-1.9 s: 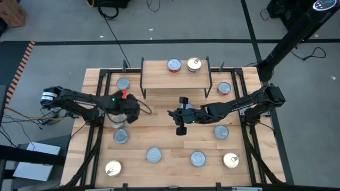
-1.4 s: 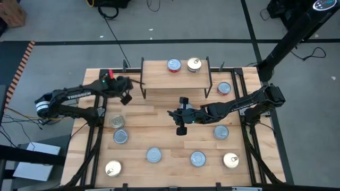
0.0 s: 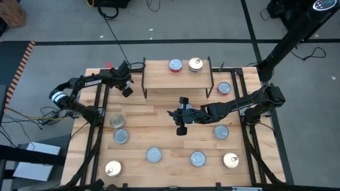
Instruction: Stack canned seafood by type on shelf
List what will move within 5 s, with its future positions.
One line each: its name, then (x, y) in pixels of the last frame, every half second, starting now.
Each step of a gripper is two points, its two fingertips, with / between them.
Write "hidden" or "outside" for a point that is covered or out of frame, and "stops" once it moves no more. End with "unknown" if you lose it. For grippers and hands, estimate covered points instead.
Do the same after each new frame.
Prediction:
green can with silver lid: (125, 84) hidden hidden hidden hidden hidden hidden hidden (139, 116) (141, 123) (141, 124)
wooden shelf with black legs: (178, 76) (178, 76) (181, 76) (185, 77) (185, 77) (185, 77) (186, 78) (188, 80) (192, 85) (192, 85) (191, 82)
red can with silver lid: (176, 65) (176, 65) (178, 66) (182, 67) (182, 67) (182, 67) (182, 68) (184, 70) (187, 74) (188, 75) (187, 72)
can with gold pull-tab lid: (195, 65) (196, 65) (199, 65) (202, 65) (202, 65) (202, 65) (203, 65) (204, 67) stops
robot's left gripper: (123, 85)/(123, 85) (117, 93)/(117, 93) (122, 98)/(122, 98) (123, 101)/(123, 101) (120, 99)/(120, 99) (123, 101)/(123, 101) (121, 107)/(121, 107) (128, 112)/(128, 112) (139, 120)/(139, 120) (140, 124)/(140, 125) (147, 127)/(147, 127)
robot's right gripper: (169, 115)/(169, 115) (169, 115)/(169, 115) (169, 115)/(169, 115) (169, 115)/(169, 115) (169, 115)/(169, 115) (170, 115)/(170, 115) (170, 115)/(170, 115) (170, 114)/(170, 114) (169, 114)/(169, 114) (170, 111)/(171, 111) (167, 101)/(167, 101)

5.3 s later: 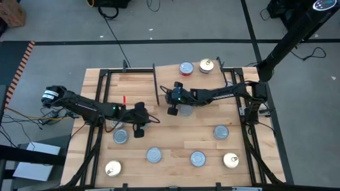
wooden shelf with black legs: (190, 79) (190, 78) (190, 78) (189, 78) (184, 77) (179, 77) stops
red can with silver lid: (186, 69) (186, 68) (186, 68) (186, 68) (182, 67) (177, 67) stops
can with gold pull-tab lid: (207, 66) (207, 66) (207, 66) (206, 66) (202, 66) (197, 66) stops
robot's left gripper: (151, 122)/(151, 122) (158, 114)/(158, 114) (162, 115)/(162, 115) (160, 108)/(160, 108) (159, 99)/(159, 99) (155, 90)/(155, 90) (155, 90)/(155, 90) (159, 103)/(159, 103) (151, 121)/(151, 121) (140, 131)/(139, 133) (141, 129)/(140, 132)
robot's right gripper: (166, 97)/(166, 96) (180, 94)/(180, 94) (223, 81)/(223, 81) (229, 80)/(229, 80) (220, 80)/(220, 80) (215, 82)/(215, 82) (214, 82)/(214, 82) (213, 80)/(213, 80) (217, 78)/(217, 78) (210, 88)/(210, 88) (198, 100)/(198, 100)

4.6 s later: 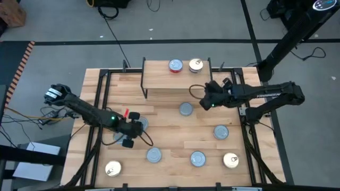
green can with silver lid: (141, 124) (141, 124) (142, 125) (144, 127) (144, 128) (144, 128) (146, 131) (147, 138) (147, 141) (149, 139) (156, 131)
robot's left gripper: (140, 130)/(140, 133) (141, 129)/(141, 132) (142, 132)/(142, 133) (144, 134)/(144, 134) (142, 132)/(141, 135) (142, 133)/(142, 133) (145, 133)/(145, 133) (148, 129)/(148, 130) (147, 134)/(147, 134) (149, 139)/(149, 139) (159, 126)/(159, 126)
robot's right gripper: (208, 90)/(208, 90) (195, 103)/(195, 102) (186, 110)/(186, 109) (186, 109)/(186, 109) (186, 109)/(186, 109) (186, 109)/(186, 109) (186, 110)/(186, 109) (186, 111)/(186, 110) (184, 114)/(184, 114) stops

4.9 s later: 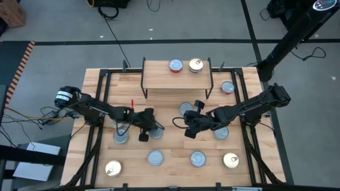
green can with silver lid: (156, 132) (157, 130) (157, 130) (158, 131) (158, 131) (159, 130) (160, 127) (163, 126) stops
robot's left gripper: (157, 128)/(157, 128) (161, 122)/(161, 122) (151, 121)/(151, 121) (152, 126)/(152, 126) (153, 126)/(153, 126) stops
robot's right gripper: (184, 117)/(184, 116) (181, 121)/(181, 120) (174, 128)/(174, 126) (166, 136)/(166, 131) (165, 135)/(164, 131) (165, 135)/(163, 132) (167, 132)/(167, 129) (168, 135)/(167, 132) (169, 134)/(168, 131) (169, 132)/(168, 130) (167, 132)/(167, 130)

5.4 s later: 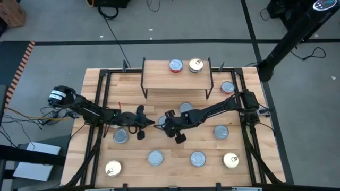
robot's left gripper: (155, 123)/(155, 123) (157, 122)/(157, 122) (157, 122)/(157, 122) (156, 122)/(156, 122) (156, 122)/(156, 122) (156, 122)/(156, 122) (156, 122)/(156, 122) (157, 119)/(157, 119) (162, 117)/(162, 117) (164, 120)/(164, 120) (164, 120)/(164, 120)
robot's right gripper: (168, 129)/(168, 129) (164, 127)/(164, 127) (163, 127)/(163, 127) (167, 133)/(167, 129) (169, 134)/(168, 131) (168, 134)/(168, 133) (166, 133)/(166, 133) (173, 135)/(172, 132) (171, 134)/(171, 134) (170, 132)/(170, 132) (168, 128)/(168, 128)

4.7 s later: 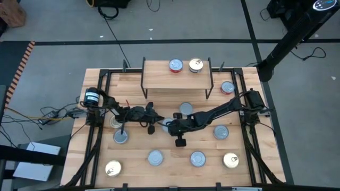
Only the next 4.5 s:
green can with silver lid: (168, 125) (166, 124) (167, 119) (162, 114) (159, 114) (161, 114) (161, 114) (160, 105) (159, 89) (158, 73)
robot's left gripper: (164, 120)/(164, 120) (162, 121)/(162, 121) (164, 121)/(164, 121) (163, 121)/(163, 121) (160, 125)/(160, 125) (151, 122)/(151, 122) stops
robot's right gripper: (170, 130)/(170, 130) (167, 125)/(167, 124) (166, 122)/(166, 121) (166, 121)/(166, 120) (163, 119)/(165, 112) (160, 117)/(164, 108) (160, 115)/(162, 110) (159, 115)/(161, 110) (158, 104)/(160, 100) (159, 72)/(162, 69)

